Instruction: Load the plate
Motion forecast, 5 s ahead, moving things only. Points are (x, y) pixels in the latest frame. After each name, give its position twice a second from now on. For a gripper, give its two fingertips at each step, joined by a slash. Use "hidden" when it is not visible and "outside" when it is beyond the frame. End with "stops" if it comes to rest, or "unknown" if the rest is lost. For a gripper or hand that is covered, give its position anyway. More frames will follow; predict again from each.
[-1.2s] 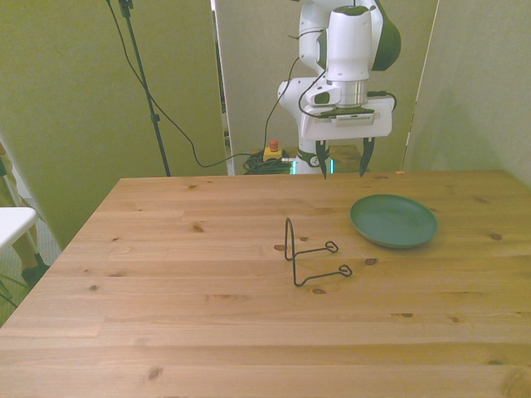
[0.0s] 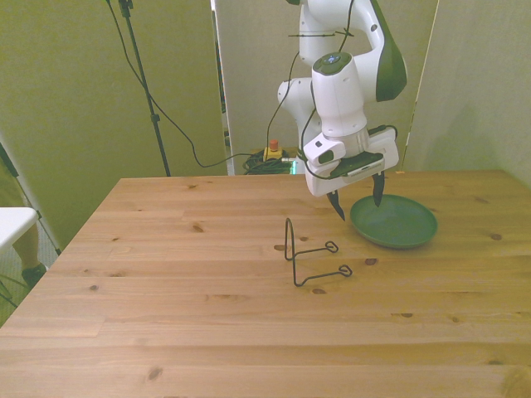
green plate: (394, 221) (394, 221) (394, 221) (387, 220) (381, 218) (362, 212) (332, 197) (309, 189) (288, 183) (297, 191) (302, 199)
robot gripper: (344, 221)/(377, 207) (351, 226)/(378, 214) (352, 232)/(370, 225) (347, 228)/(358, 223) (342, 225)/(347, 222) (327, 200)/(329, 198) (299, 168)/(301, 167) (280, 151)/(284, 151) (265, 138)/(270, 138) (277, 143)/(282, 143) (285, 149)/(290, 151)

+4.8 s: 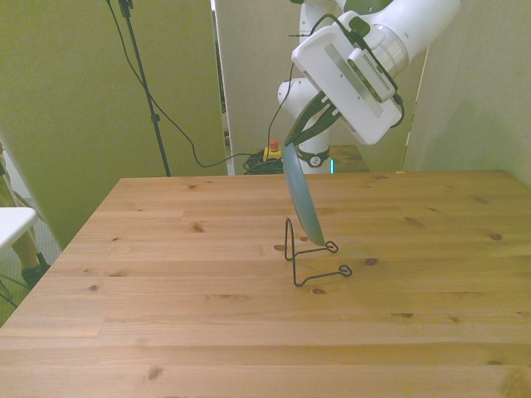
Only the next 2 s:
green plate: (303, 195) (302, 207) (305, 222) (306, 230) (307, 234)
robot gripper: (285, 145)/(290, 146) (286, 157)/(291, 159) (290, 175)/(295, 177) (290, 182)/(295, 185) (283, 177)/(291, 187)

